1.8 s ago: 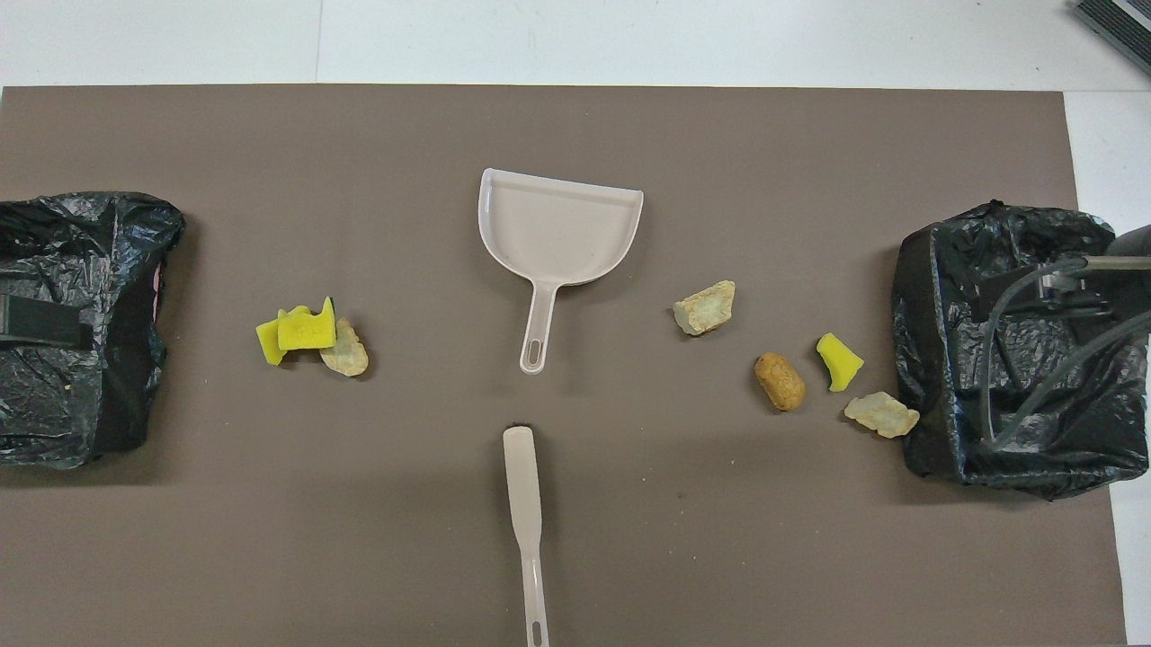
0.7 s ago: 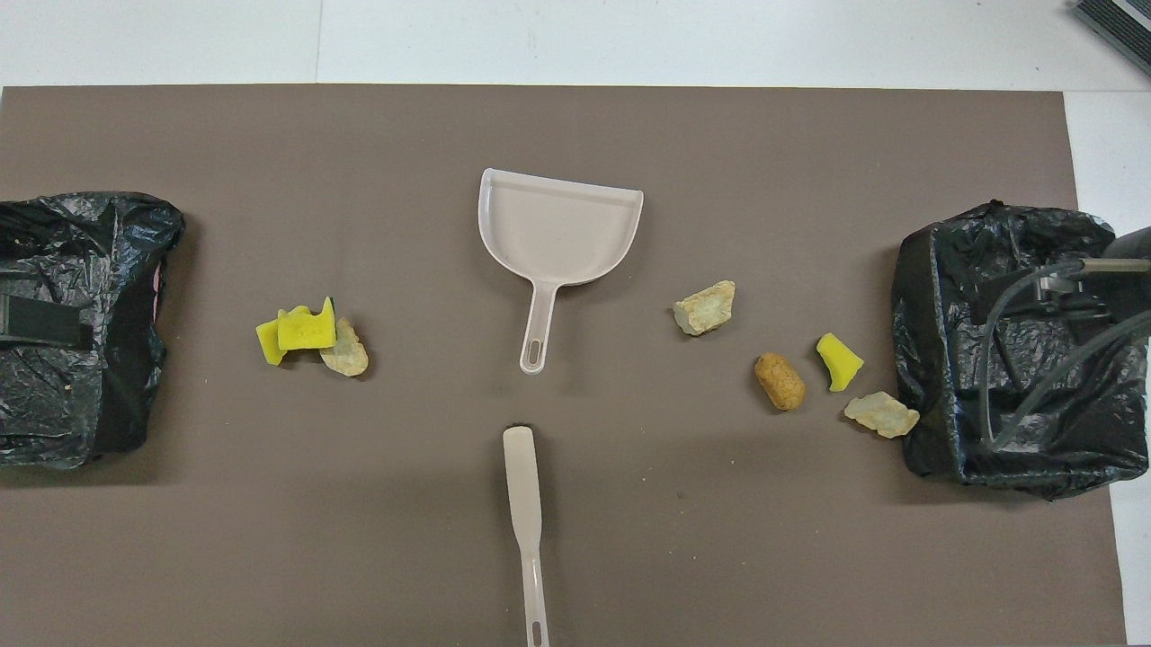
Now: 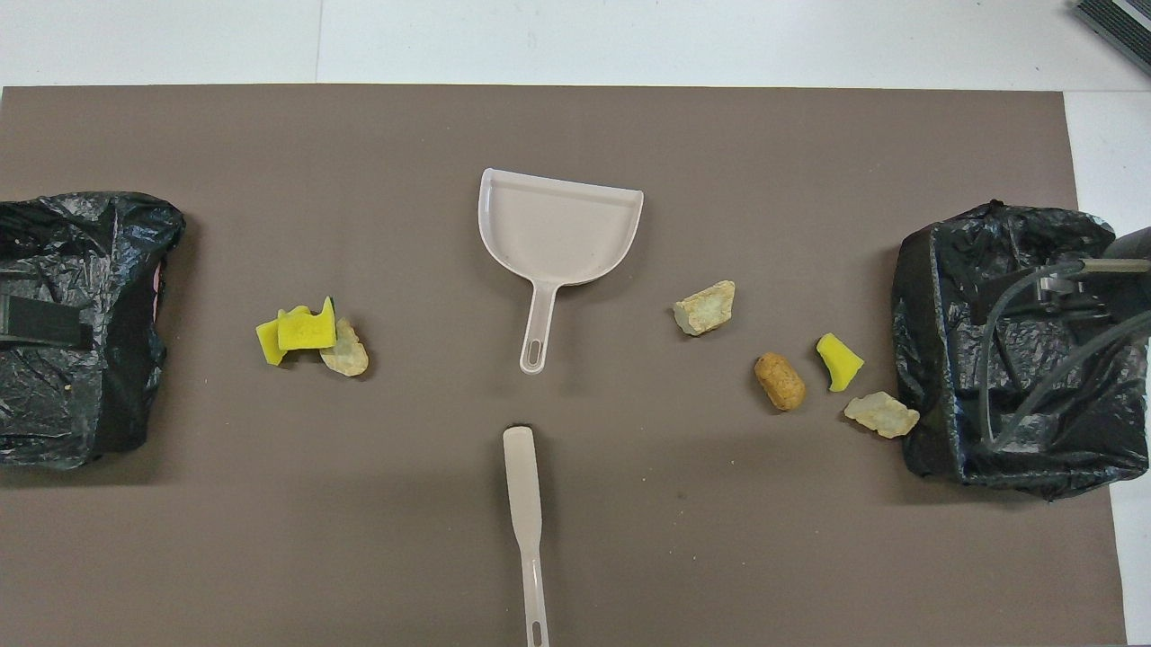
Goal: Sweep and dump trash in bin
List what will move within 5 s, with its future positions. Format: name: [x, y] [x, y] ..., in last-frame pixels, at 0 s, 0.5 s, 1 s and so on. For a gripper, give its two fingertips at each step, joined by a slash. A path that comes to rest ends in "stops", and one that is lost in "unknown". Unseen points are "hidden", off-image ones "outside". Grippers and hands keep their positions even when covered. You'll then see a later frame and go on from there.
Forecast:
beige hand brush: [527, 528] [527, 528] [527, 528] [527, 528] [527, 528] [527, 528] [527, 528] [527, 528] [529, 523] [434, 472] [333, 424]
robot's left gripper: [78, 336]/outside [88, 338]/outside [182, 357]/[79, 368] [314, 360]/[224, 370] [449, 443]/[366, 446] [569, 566]/[495, 564] [575, 592]/[505, 591] [562, 588]/[512, 588] [533, 563]/[514, 563] [435, 519]/[413, 519] [284, 463]/[261, 463]
robot's right gripper: [1075, 316]/[978, 311] [1072, 317]/[975, 312] [1040, 318]/[947, 316] [951, 297]/[867, 296] [823, 260]/[749, 248] [736, 206]/[675, 184] [678, 212]/[622, 192] [681, 214]/[621, 195] [619, 244]/[558, 223] [595, 310]/[532, 295] [593, 365]/[530, 352]

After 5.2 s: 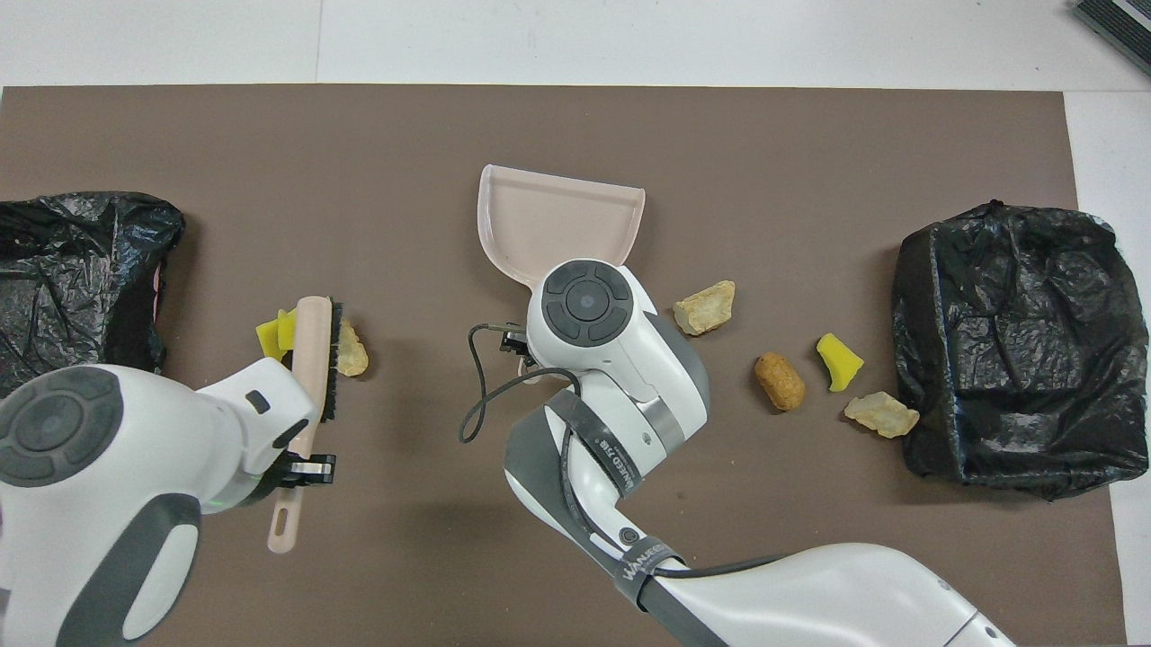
beige dustpan: [558, 235] [560, 238] [559, 240] [571, 236] [602, 235] [572, 289] [568, 361] [580, 391] [571, 393] [555, 380] [554, 356]
beige hand brush: [306, 412] [215, 328] [209, 320] [262, 367] [298, 390] [208, 374] [248, 400] [283, 399] [395, 423] [475, 452] [469, 420]
yellow sponge piece: [308, 327] [308, 327] [308, 327] [324, 327] [348, 331] [341, 335] [338, 336] [338, 336] [440, 357] [527, 384] [547, 361]
yellow sponge piece: [279, 336] [279, 336] [279, 336] [314, 357] [347, 371] [340, 369] [338, 368] [338, 368] [440, 391] [520, 419] [529, 383]
flat beige food scrap: [343, 349] [343, 349] [343, 349] [361, 346] [386, 349] [381, 356] [379, 358] [379, 358] [476, 377] [559, 400] [574, 376]
robot's left gripper: [235, 439]/[212, 439] [183, 355]/[162, 357] [227, 383]/[207, 384] [275, 433]/[255, 431] [299, 440]/[278, 439] [205, 425]/[183, 429] [262, 452]/[241, 455] [316, 449]/[296, 451] [404, 474]/[385, 474] [495, 512]/[476, 510] [486, 476]/[467, 477]
robot's right gripper: [590, 367]/[527, 354] [572, 343]/[509, 332] [555, 344]/[530, 340] [568, 339]/[546, 336] [650, 342]/[626, 348] [668, 358]/[651, 376] [689, 356]/[687, 380] [703, 364]/[706, 387] [692, 363]/[695, 385] [674, 351]/[677, 373] [673, 334]/[675, 357]

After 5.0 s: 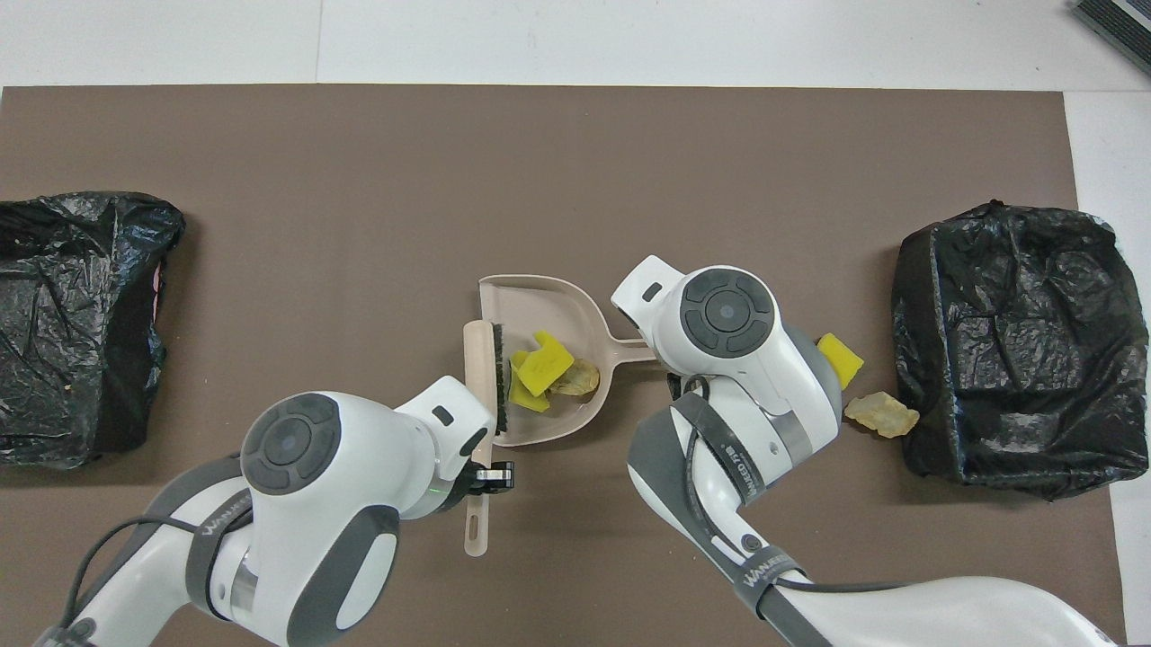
beige dustpan: [552, 358] [577, 334] [641, 333] [701, 338] [962, 391] [1093, 375] [1139, 345] [1133, 328] [1140, 336] [1120, 335] [1054, 331]
beige hand brush: [480, 426] [353, 367] [360, 379] [418, 404] [555, 491] stops
yellow sponge piece: [545, 363] [563, 345] [629, 342] [686, 341] [962, 377] [1103, 371] [1129, 345] [1100, 326] [1009, 390] [991, 404] hidden
yellow sponge piece: [527, 385] [548, 367] [611, 368] [670, 370] [937, 409] [1073, 396] [1103, 367] [1072, 351] [1041, 343] hidden hidden
flat beige food scrap: [572, 377] [597, 361] [663, 361] [720, 363] [989, 405] [1125, 400] [1149, 375] [1126, 364] [1038, 419] [1020, 431] [1020, 431]
robot's left gripper: [495, 481]/[476, 482] [369, 426]/[347, 428] [377, 439]/[355, 441] [517, 494]/[496, 496] [576, 541]/[556, 543] [570, 544]/[550, 546] [570, 511]/[513, 522] [486, 417]/[420, 443] [355, 399]/[284, 416] [248, 369]/[171, 382] [181, 358]/[92, 372]
robot's right gripper: [672, 336]/[674, 359] [699, 318]/[700, 341] [782, 312]/[784, 336] [920, 301]/[928, 326] [1101, 323]/[1116, 349] outside outside outside outside outside outside

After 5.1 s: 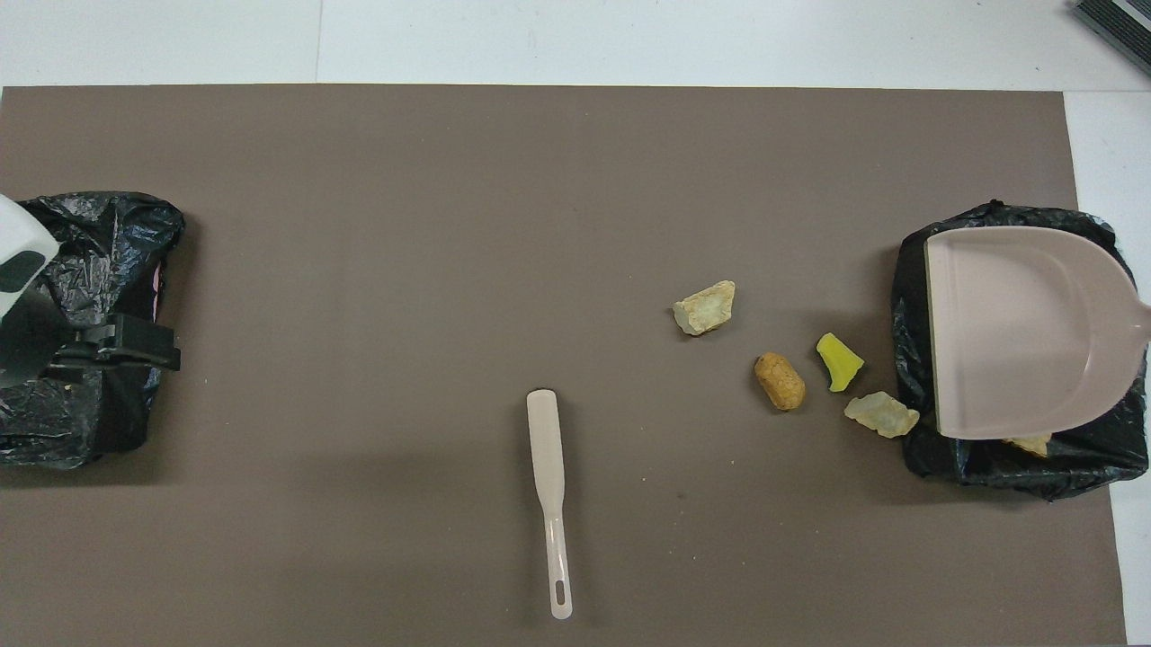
beige dustpan: [1039, 331] [936, 276] [828, 244] [721, 233] [629, 221] [562, 217] stops
robot's left gripper: [169, 357]/[77, 371] [128, 356]/[28, 371] [125, 354]/[24, 369] [124, 350]/[23, 365] [124, 350]/[23, 365] [124, 350]/[23, 365] [124, 350]/[23, 365] [122, 349]/[21, 364] [140, 335]/[38, 350] [315, 265]/[227, 279] [490, 252]/[414, 269]
robot's right gripper: outside [1122, 322]/[1112, 348] [948, 331]/[927, 347] [792, 346]/[768, 355] [666, 334]/[642, 337] [578, 320]/[556, 320] [591, 302]/[541, 302] [609, 362]/[535, 362] [601, 467]/[526, 465] [587, 543]/[514, 549] [590, 566]/[533, 573]

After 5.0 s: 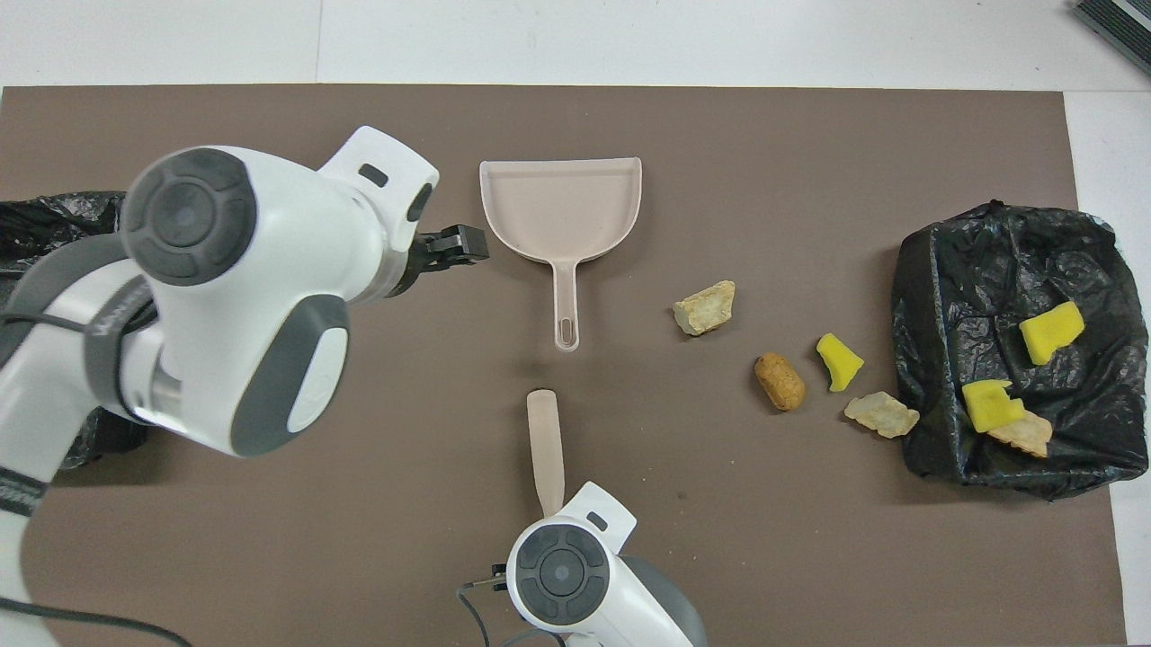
beige dustpan: [561, 221] [561, 221] [561, 221] [561, 221] [548, 213] [503, 205] [440, 256] [435, 336] [443, 353] [484, 376] [502, 386]
beige hand brush: [550, 492] [550, 492] [560, 487] [601, 483] [696, 472] [805, 436] [878, 442] [880, 440] [861, 425] [729, 389] [738, 373]
beige food chunk: [705, 307] [705, 307] [705, 307] [705, 307] [705, 307] [705, 307] [705, 307] [705, 307] [705, 307] [660, 278] [650, 278]
brown nugget: [779, 381] [779, 381] [779, 381] [779, 381] [779, 381] [779, 381] [779, 381] [779, 381] [779, 381] [700, 403] [683, 417]
small yellow sponge wedge: [838, 361] [838, 361] [838, 361] [838, 361] [838, 361] [838, 361] [838, 361] [838, 361] [834, 360] [682, 311] [651, 310]
flat beige food scrap: [881, 413] [881, 413] [881, 413] [881, 413] [881, 413] hidden [881, 413] [881, 413] [871, 407] [715, 364] [682, 353]
robot's left gripper: [476, 252]/[398, 269] [565, 278]/[496, 289] [602, 315]/[538, 319] [592, 304]/[546, 306] [569, 300]/[548, 301] [490, 294]/[466, 292] [365, 335]/[341, 325] [346, 424]/[329, 405] [356, 428]/[342, 407] [387, 432]/[378, 411] [405, 444]/[396, 423]
robot's right gripper: [589, 565]/[532, 572] [585, 567]/[538, 573] [573, 564]/[552, 566] [618, 554]/[598, 554] [708, 552]/[687, 549] [821, 495]/[799, 490] [897, 502]/[875, 495] [882, 508]/[861, 502] [829, 466]/[809, 462] [731, 450]/[712, 451] [766, 446]/[746, 449]

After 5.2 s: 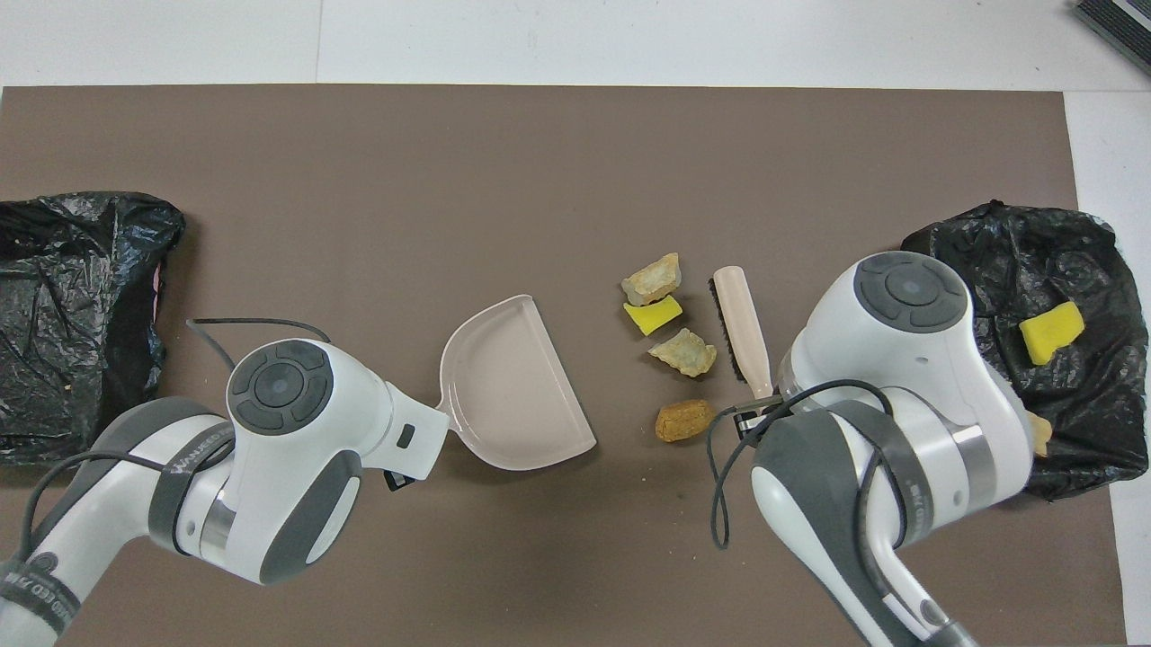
beige dustpan: [505, 388] [505, 388] [505, 388] [505, 388] [505, 388] [508, 392] [516, 406] stops
beige hand brush: [754, 370] [754, 358] [730, 346] [680, 358] [608, 389] [601, 406] [696, 409] [766, 426] [731, 435] [691, 430] [572, 412]
beige food chunk: [651, 280] [651, 280] [644, 285] [605, 311] [542, 358] [517, 397] [526, 409] [530, 414] [530, 415] [530, 415] [504, 424]
brown nugget: [683, 421] [683, 417] [683, 417] [683, 417] hidden hidden [683, 417] [683, 417] [683, 417] [647, 420] [543, 417]
small yellow sponge wedge: [653, 315] [653, 315] [650, 318] [620, 343] [564, 394] [533, 443] [537, 456] [541, 463] [541, 464] [541, 464] [522, 460]
flat beige food scrap: [683, 352] [683, 352] [681, 354] [655, 374] [613, 401] [612, 390] [615, 399] [613, 397] [613, 397] [613, 397] [527, 376]
robot's right gripper: [791, 437]/[771, 441] [788, 416]/[770, 421] [769, 392]/[753, 398] [720, 407]/[704, 416] [641, 457]/[625, 467] [632, 474]/[614, 482] [725, 487]/[703, 488] [793, 500]/[773, 497] [745, 507]/[727, 506] [651, 491]/[632, 492] [592, 485]/[573, 486]

